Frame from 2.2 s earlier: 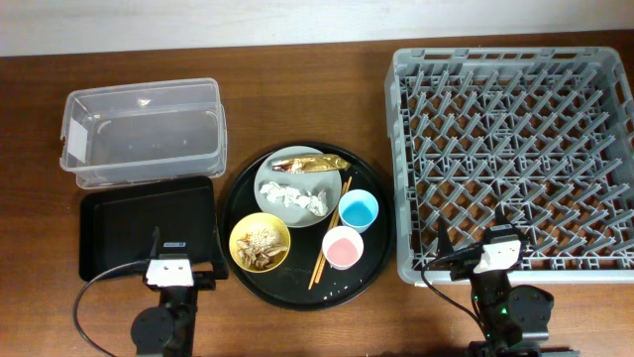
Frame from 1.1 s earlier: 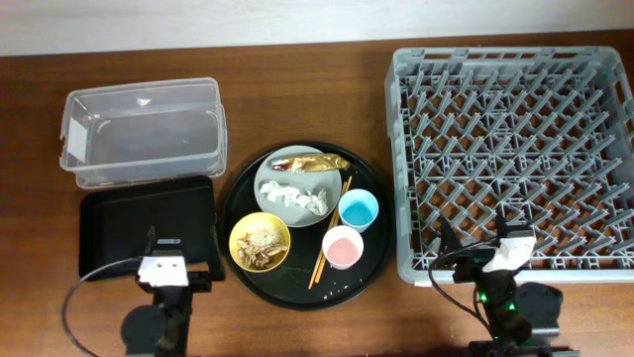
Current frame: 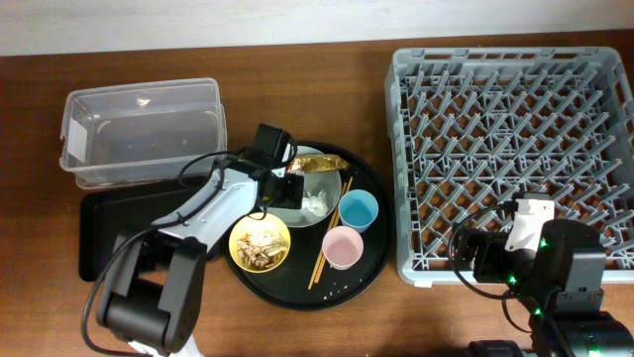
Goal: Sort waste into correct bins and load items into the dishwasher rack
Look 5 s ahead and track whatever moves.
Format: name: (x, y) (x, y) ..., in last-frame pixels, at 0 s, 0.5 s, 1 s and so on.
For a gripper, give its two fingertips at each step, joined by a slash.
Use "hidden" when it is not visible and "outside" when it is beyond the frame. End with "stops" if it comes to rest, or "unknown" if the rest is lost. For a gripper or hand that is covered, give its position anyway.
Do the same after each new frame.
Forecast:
large crumpled white napkin: (282, 194) hidden hidden hidden (190, 153) (190, 153) (194, 154) stops
small crumpled white napkin: (316, 203) (316, 203) (316, 203) (316, 203) (316, 203) (316, 203) (316, 203) hidden hidden (184, 116) (181, 118)
gold foil wrapper: (310, 164) (310, 164) (310, 164) (313, 162) (317, 159) (186, 99) hidden hidden (162, 134) stops
robot's left gripper: (263, 190)/(297, 192) (261, 160)/(261, 160) (160, 129)/(184, 121) (281, 140)/(310, 164) (291, 168)/(297, 173) (199, 124)/(199, 124) (160, 129)/(176, 118) (291, 165)/(313, 172) (301, 176)/(301, 176) (134, 106)/(164, 101) (259, 215)/(286, 218)

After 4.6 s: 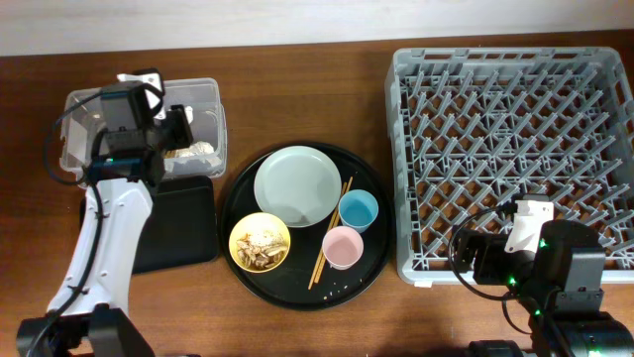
yellow bowl: (260, 242) (260, 242) (256, 229) (239, 215) (192, 197) (183, 185) (182, 184) (266, 173) (306, 173) stops
food scraps: (261, 249) (261, 249) (257, 236) (239, 223) (190, 217) (182, 225) stops
pink cup: (343, 247) (343, 247) (342, 248) (341, 249) (341, 249) (341, 249) (341, 249) (341, 249) (341, 249) (341, 249) (327, 236)
robot's left gripper: (145, 113)/(175, 108) (264, 228)/(290, 228) (282, 234)/(282, 234) (270, 205)/(270, 205) (193, 194)/(193, 194) (168, 177)/(168, 177) (168, 176)/(168, 176) (260, 189)/(260, 189) (316, 183)/(317, 183) (308, 219)/(324, 228) (319, 250)/(319, 250)

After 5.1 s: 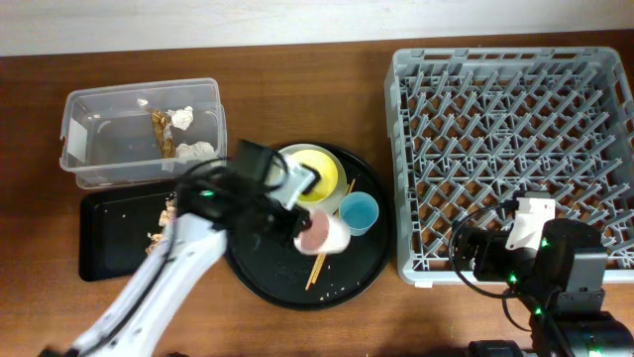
pink cup: (322, 232) (354, 189) (390, 204) (388, 204) (395, 197) (413, 194) (447, 199) (481, 204) (491, 213) (486, 224) (486, 224)
robot's left gripper: (311, 227)/(311, 227) (342, 185)/(342, 185) (382, 201)/(382, 201) (382, 203)/(382, 203) (381, 201)/(382, 202) (266, 187)/(279, 189) (240, 192)/(255, 194) (239, 192)/(255, 194) (238, 192)/(257, 194) (337, 197)/(358, 210) (335, 207)/(335, 207)
robot's right gripper: (454, 226)/(508, 228) (385, 232)/(396, 206) (389, 229)/(388, 194) (389, 223)/(388, 201) (389, 221)/(389, 200) (436, 205)/(460, 200) (491, 216)/(518, 223) (491, 202)/(518, 209) (481, 210)/(521, 221) (472, 201)/(514, 212) (468, 200)/(517, 213)

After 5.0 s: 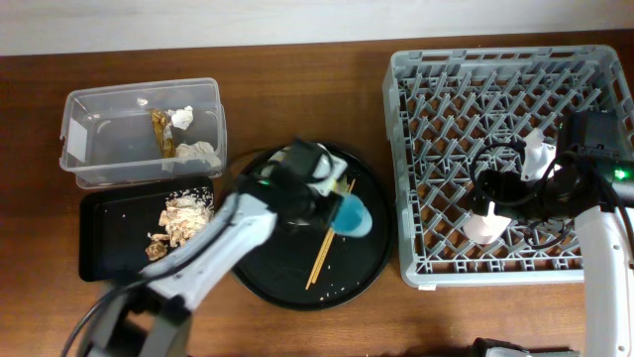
yellow bowl: (309, 176) (309, 176) (309, 176) (309, 176) (309, 176) (309, 176) (309, 176) (317, 162) (331, 139) (345, 117) (431, 93)
blue cup: (350, 215) (346, 166) (341, 173) (363, 184) (467, 171) (462, 188) (460, 194) stops
robot's left gripper: (335, 207)/(335, 207) (329, 162)/(329, 162) (331, 172)/(331, 172) (327, 164)/(332, 166) (213, 185)/(244, 184) (209, 185)/(240, 184) (189, 202)/(229, 196) stops
robot's right gripper: (468, 200)/(517, 213) (380, 202)/(404, 183) (352, 195)/(358, 178) (355, 196)/(362, 185) (468, 187)/(494, 189) (454, 192)/(498, 198) (359, 155)/(397, 144) (323, 182)/(341, 181) (339, 186)/(340, 186) (359, 142)/(359, 142) (539, 44)/(539, 44)

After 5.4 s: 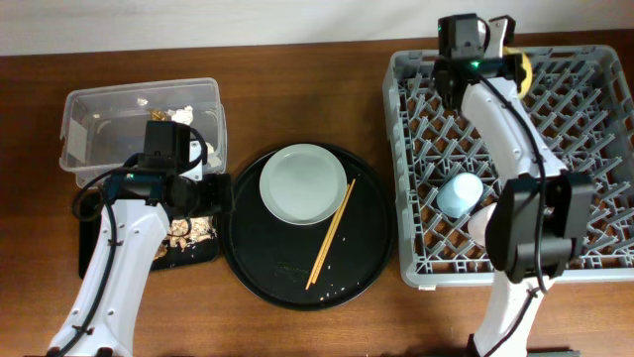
yellow bowl: (515, 73) (492, 85) (469, 97) (457, 104) stops
wooden chopstick: (334, 231) (334, 231) (334, 231) (334, 231) (334, 231) (334, 231) (334, 231) (336, 232) (343, 235) (352, 238) (361, 229)
robot's left gripper: (186, 203)/(229, 195) (188, 203)/(230, 195) (188, 203)/(230, 195) (175, 207)/(224, 196) (162, 215)/(211, 198) stops
robot's right gripper: (523, 75)/(523, 75) (529, 76)/(529, 76) (507, 89)/(507, 89) (392, 121)/(425, 120) (312, 235)/(340, 231) (341, 229)/(379, 227) (331, 240)/(366, 238) (339, 242)/(373, 243) (337, 247)/(373, 246) (346, 240)/(382, 243) (354, 248)/(354, 248)

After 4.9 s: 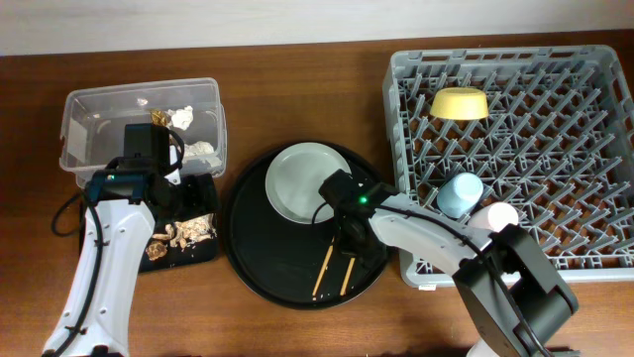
wooden chopstick: (359, 241) (388, 200) (426, 197) (425, 191) (424, 181) hidden hidden hidden hidden hidden hidden
wooden chopstick: (333, 242) (334, 242) (334, 242) (334, 242) (334, 242) (334, 242) (345, 227) (358, 208) (386, 193) (414, 188) hidden
robot's right gripper: (355, 252)/(359, 252) (416, 186)/(416, 186) (383, 169)/(426, 169) (427, 148)/(443, 150) (408, 130)/(439, 134) (325, 240)/(358, 237) (330, 248)/(361, 247) (354, 252)/(355, 252) (424, 182)/(424, 182) (375, 153)/(404, 151) (337, 204)/(339, 204)

